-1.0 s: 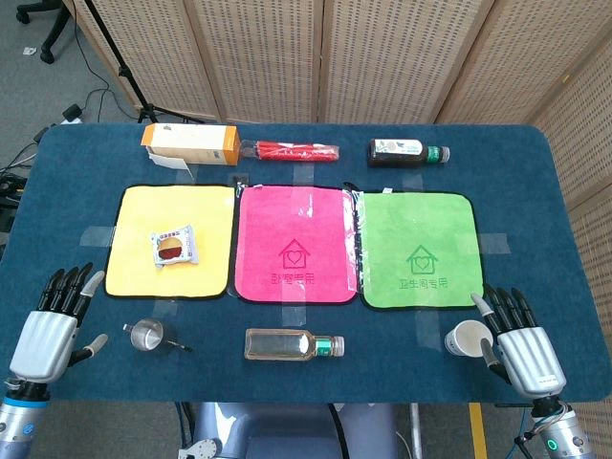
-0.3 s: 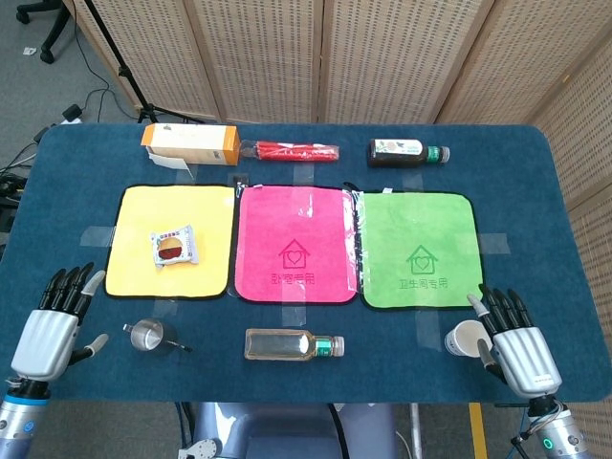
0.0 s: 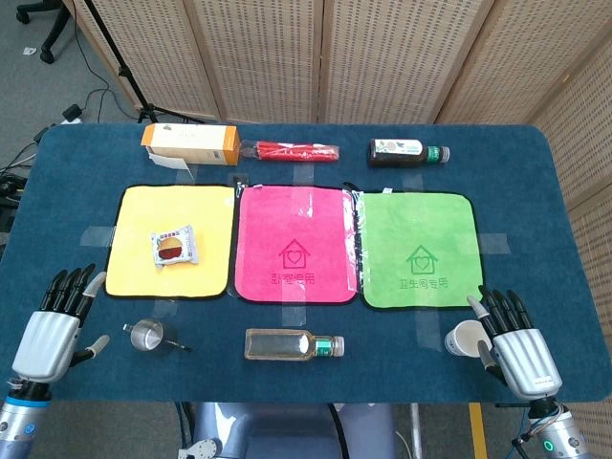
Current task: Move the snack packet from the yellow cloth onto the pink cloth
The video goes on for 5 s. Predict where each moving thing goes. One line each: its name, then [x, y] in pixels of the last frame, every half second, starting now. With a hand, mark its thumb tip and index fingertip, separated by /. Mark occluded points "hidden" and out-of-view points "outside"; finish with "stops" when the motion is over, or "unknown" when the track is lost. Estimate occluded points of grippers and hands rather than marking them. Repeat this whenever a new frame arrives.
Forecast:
white snack packet: [174, 247] [174, 247] [174, 247] [174, 247] [174, 247] [174, 247] [174, 247] [178, 247] [186, 247] [199, 247] [214, 248]
left robot hand: [107, 338]/[104, 273] [119, 338]/[113, 272] [135, 328]/[116, 253] [122, 287]/[106, 233] [128, 264]/[112, 223] [142, 259]/[127, 223] [156, 261]/[140, 226] [170, 265]/[156, 229] [182, 267]/[170, 229] [196, 270]/[184, 230] [210, 273]/[199, 233]

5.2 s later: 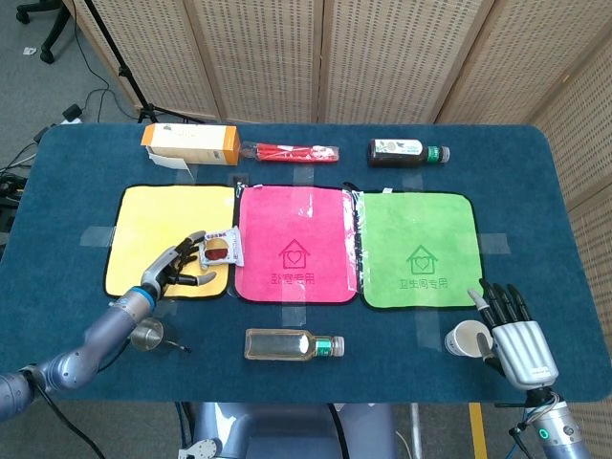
white snack packet: [220, 249] [233, 250] [242, 251] [252, 252] [263, 253] stops
small metal pitcher: [151, 336] [155, 334] [159, 332] [163, 331] stops
left robot hand: [215, 274]/[205, 233] [227, 277]/[218, 235] [236, 278]/[228, 235] [246, 280]/[240, 237] [259, 283]/[252, 239] [257, 276]/[249, 232] [231, 265]/[222, 209] [181, 287]/[174, 226] [123, 332]/[118, 273] [124, 339]/[123, 281] [125, 340]/[126, 282]
right robot hand: [480, 335]/[470, 291] [479, 335]/[468, 290] [478, 335]/[466, 290] [477, 336]/[465, 292] [476, 337]/[464, 293] [476, 337]/[464, 293] [476, 338]/[464, 294] [475, 340]/[464, 296] [475, 343]/[464, 298] [476, 346]/[464, 302] [474, 347]/[462, 303]

